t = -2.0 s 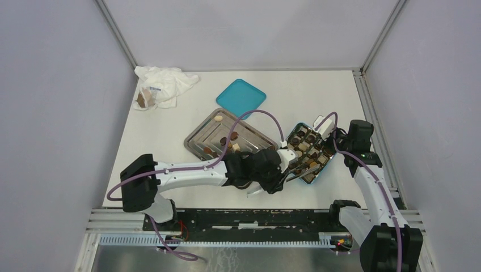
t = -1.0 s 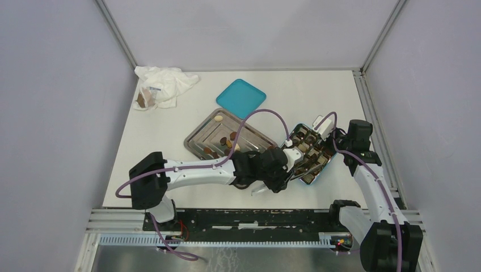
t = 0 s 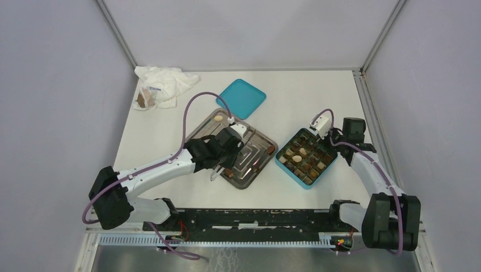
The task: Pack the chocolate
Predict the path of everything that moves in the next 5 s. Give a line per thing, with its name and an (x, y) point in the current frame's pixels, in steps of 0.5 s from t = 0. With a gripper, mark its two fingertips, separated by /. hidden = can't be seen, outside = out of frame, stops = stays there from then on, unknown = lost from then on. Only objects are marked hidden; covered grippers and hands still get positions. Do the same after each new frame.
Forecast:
metal tongs: (232, 155) (220, 153) (221, 151) (220, 150) (220, 151) (227, 153) (241, 164) (259, 175) (275, 185) (278, 185) (279, 185)
brown chocolate piece: hidden (234, 136) (234, 136) (234, 136) (234, 135) (247, 136) (271, 149) (292, 164) (308, 178) stops
robot's left gripper: (228, 157)/(234, 161) (212, 155)/(220, 158) (214, 153)/(222, 156) (214, 155)/(222, 158) (215, 156)/(221, 158) (222, 157)/(227, 159) (237, 166)/(241, 169) (256, 187)/(259, 192) (270, 188)/(273, 193) stops
robot's right gripper: (322, 142)/(322, 142) (323, 143)/(323, 143) (323, 144)/(323, 144) (322, 144)/(323, 144) (322, 147)/(323, 145) (321, 148)/(324, 145) (319, 148)/(329, 137) (326, 141)/(339, 129) stops

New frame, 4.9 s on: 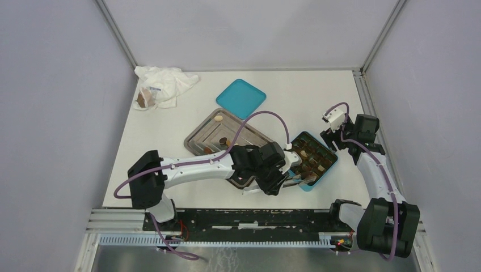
metal tongs: (279, 185) (278, 184) (260, 161) (218, 134) (183, 129) (171, 129) (171, 135) (172, 140) stops
robot's left gripper: (273, 188)/(277, 194) (273, 187)/(277, 194) (264, 171)/(267, 174) (216, 139)/(220, 140) (181, 135)/(185, 135) (172, 141)/(175, 140) (172, 146)/(177, 145) (171, 151)/(180, 148) (167, 150)/(180, 146) (164, 120)/(183, 114) (231, 104)/(244, 104)
robot's right gripper: (326, 141)/(340, 130) (326, 141)/(340, 130) (325, 141)/(339, 130) (324, 141)/(338, 130) (323, 142)/(336, 130) (321, 143)/(334, 131) (319, 144)/(331, 132) (319, 143)/(331, 131) (321, 141)/(334, 128) (303, 153)/(310, 132) (300, 145)/(310, 127)

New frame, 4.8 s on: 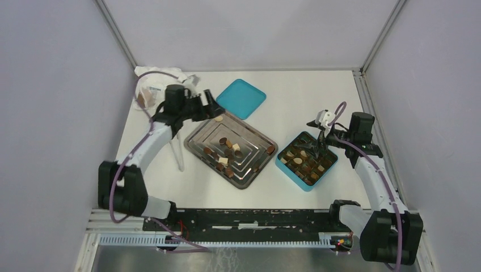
teal square lid: (241, 98) (242, 99) (243, 100) (245, 101) (246, 102) (247, 102) (247, 102) (249, 103) (256, 103) (264, 110) (266, 113)
robot's left gripper: (210, 113)/(224, 111) (245, 105)/(252, 106) (247, 110)/(251, 111) (249, 112)/(253, 113) (253, 111)/(257, 113) (254, 112)/(257, 113) (256, 116)/(258, 116) (257, 117)/(257, 117) (267, 111)/(267, 111) (272, 123)/(272, 123) (272, 125)/(272, 125)
robot's right gripper: (298, 144)/(306, 125) (303, 141)/(314, 124) (303, 141)/(315, 124) (303, 142)/(314, 125) (303, 143)/(314, 126) (303, 144)/(314, 127) (303, 144)/(314, 127) (303, 145)/(314, 128) (304, 144)/(313, 123) (290, 130)/(289, 110) (289, 125)/(286, 111)

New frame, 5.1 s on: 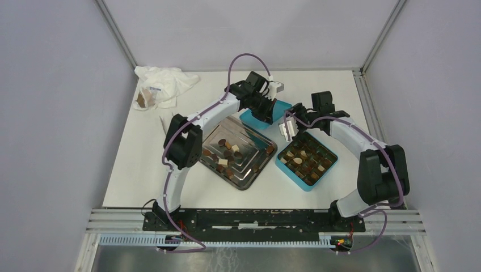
teal chocolate box: (307, 161) (307, 161) (307, 161) (307, 161) (307, 161) (307, 161) (307, 161) (307, 160) (301, 154) (284, 143) (280, 141)
teal square lid: (266, 113) (268, 115) (269, 117) (270, 118) (279, 101) (301, 112) (312, 109) (316, 110) (317, 110) (315, 109) (305, 113)
metal tongs: (173, 141) (173, 141) (173, 141) (173, 141) (173, 141) (173, 141) (173, 141) (173, 141) (170, 142) (163, 143) (162, 143)
metal tray with chocolates: (230, 150) (230, 150) (230, 150) (230, 150) (230, 150) (230, 150) (230, 150) (229, 150) (226, 148) (215, 143) (213, 141)
brown chocolate piece: (310, 180) (310, 180) (310, 180) (310, 180) (310, 180) (310, 180) (310, 180) (311, 179) (307, 172) (293, 160) (289, 156)
robot's left gripper: (272, 124)/(272, 124) (272, 125)/(272, 125) (272, 126)/(272, 126) (264, 116)/(271, 121) (236, 121)/(243, 126) (258, 165)/(266, 170) (279, 144)/(286, 148) (280, 147)/(284, 150) (279, 147)/(279, 147) (258, 140)/(258, 140) (249, 133)/(256, 134)
robot's right gripper: (288, 125)/(284, 111) (282, 119)/(279, 109) (280, 117)/(279, 115) (281, 118)/(281, 116) (296, 108)/(297, 106) (309, 127)/(311, 125) (321, 123)/(322, 122) (321, 124)/(323, 123) (322, 124)/(324, 123) (321, 125)/(322, 124) (314, 126)/(315, 125)

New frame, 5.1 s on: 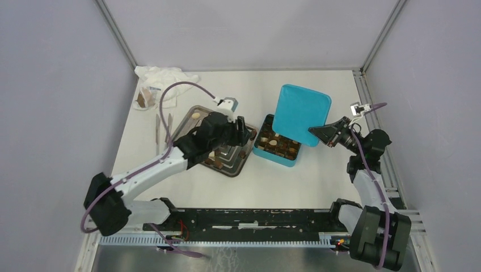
teal square lid: (301, 115) (282, 130) (279, 136) (278, 137) (278, 137) (278, 139) (278, 140) (278, 140) (280, 139) (281, 136) (281, 135)
robot's left gripper: (239, 132)/(251, 134) (230, 141)/(245, 142) (238, 140)/(254, 141) (248, 137)/(262, 136) (255, 136)/(268, 135) (256, 134)/(270, 134) (258, 132)/(271, 132) (259, 133)/(272, 132) (258, 132)/(272, 132) (258, 132)/(272, 131) (250, 119)/(262, 119)
robot's right gripper: (309, 128)/(310, 128) (285, 139)/(285, 139) (285, 142)/(286, 143) (286, 144)/(286, 144) (288, 143)/(290, 146) (292, 139)/(299, 143) (302, 132)/(308, 131) (260, 161)/(260, 159) (265, 159)/(265, 157) (270, 155)/(270, 152) (282, 149)/(283, 144)

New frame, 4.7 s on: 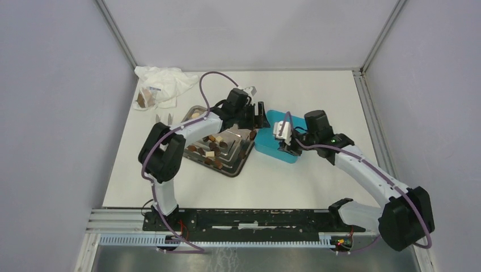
teal chocolate box: (281, 138) (282, 138) (282, 137) (284, 138) (289, 140) (290, 140) stops
teal square lid: (281, 135) (282, 135) (282, 135) (284, 136) (289, 138) (290, 139) stops
robot's left gripper: (255, 126)/(269, 126) (241, 125)/(252, 125) (245, 130)/(256, 130) (253, 130)/(263, 130) (258, 134)/(268, 135) (258, 134)/(268, 135) (257, 133)/(268, 135) (246, 124)/(257, 126) (240, 132)/(251, 134) (253, 136)/(263, 138) (260, 133)/(270, 134)
robot's right gripper: (277, 149)/(278, 144) (282, 150)/(282, 147) (290, 144)/(291, 142) (312, 136)/(314, 134) (322, 137)/(325, 134) (307, 142)/(310, 139) (312, 133)/(315, 130) (315, 125)/(315, 125) (315, 118)/(315, 118) (311, 121)/(311, 121) (306, 124)/(310, 120)

